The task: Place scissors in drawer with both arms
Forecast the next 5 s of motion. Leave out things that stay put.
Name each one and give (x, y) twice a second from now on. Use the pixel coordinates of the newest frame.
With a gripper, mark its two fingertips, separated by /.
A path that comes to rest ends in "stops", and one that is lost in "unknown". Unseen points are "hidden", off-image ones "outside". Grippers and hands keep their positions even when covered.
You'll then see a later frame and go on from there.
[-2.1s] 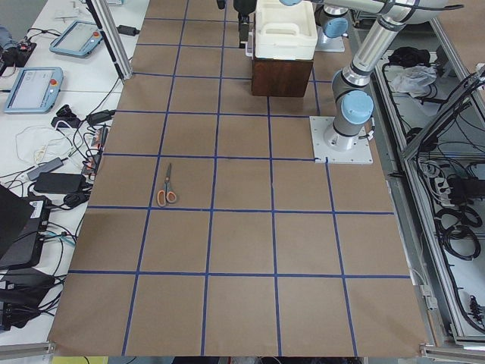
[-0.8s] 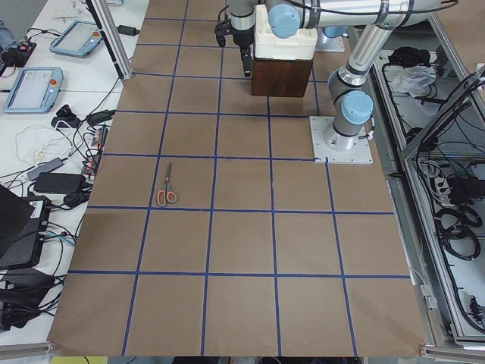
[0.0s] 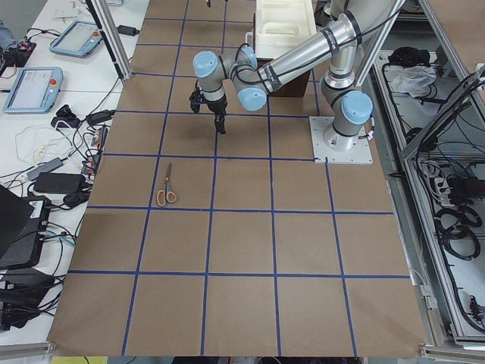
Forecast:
robot's left gripper: (224, 133)/(224, 116) (199, 163)/(207, 146) (174, 174)/(192, 163) (160, 175)/(182, 174) (158, 175)/(179, 178) (160, 180)/(180, 183) (160, 181)/(180, 183) (160, 182)/(180, 184) (161, 183)/(180, 185) stops
robot's right gripper: (210, 7)/(226, 2) (215, 28)/(232, 23) (223, 40)/(240, 35) (227, 47)/(244, 41) (231, 48)/(248, 41) (232, 50)/(248, 43) (234, 50)/(250, 43) (236, 52)/(251, 45) stops

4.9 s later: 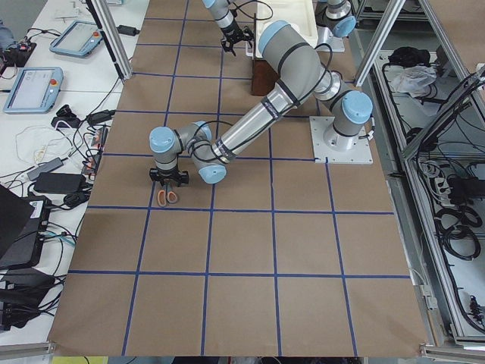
orange-handled scissors: (167, 187) (170, 186) (172, 184) (176, 175) (186, 140) (199, 103) (222, 66) (234, 48) (237, 45) stops
wooden drawer with white handle: (271, 49) (268, 49) (264, 49) (260, 49) (256, 49) (252, 49) (249, 49) (246, 49) (243, 49) (240, 49) (238, 50)
robot's left gripper: (163, 184)/(180, 186) (167, 185)/(175, 186) (168, 185)/(176, 185) (172, 176)/(180, 176) (179, 147)/(187, 146) (199, 100)/(207, 100) (222, 60)/(231, 61) (233, 46)/(242, 47) stops
robot's right gripper: (236, 55)/(252, 48) (230, 56)/(246, 50) (226, 55)/(242, 49) (220, 54)/(237, 48) (215, 55)/(232, 49) (211, 53)/(228, 47) (209, 54)/(225, 48) (206, 55)/(222, 49) (203, 55)/(220, 48) (201, 54)/(217, 48) (199, 55)/(215, 49)

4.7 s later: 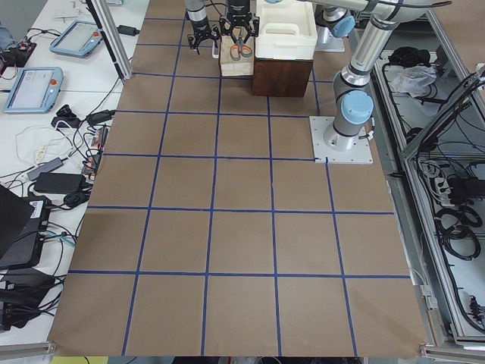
robot's left gripper: (236, 46)/(245, 46) (236, 47)/(245, 47) (236, 48)/(245, 48) (236, 49)/(245, 49) (235, 50)/(244, 49) (232, 47)/(240, 47) (227, 44)/(235, 44) (227, 44)/(234, 44) (232, 47)/(239, 46) (234, 45)/(242, 44) (229, 41)/(246, 40)
robot's right gripper: (200, 55)/(216, 48) (198, 55)/(214, 49) (195, 55)/(212, 49) (194, 53)/(210, 47) (195, 35)/(212, 29) (196, 9)/outside outside outside outside outside outside

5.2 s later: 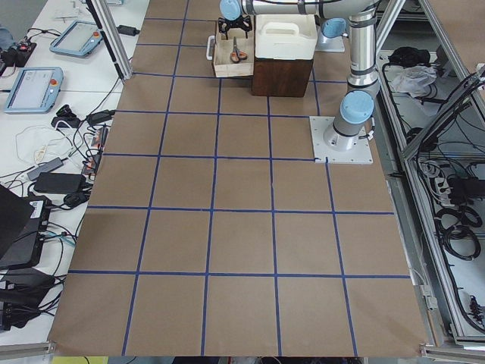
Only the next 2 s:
robot's left gripper: (228, 39)/(246, 37) (223, 30)/(240, 24) (218, 26)/(230, 16) (234, 33)/(239, 20) (235, 37)/(237, 24)

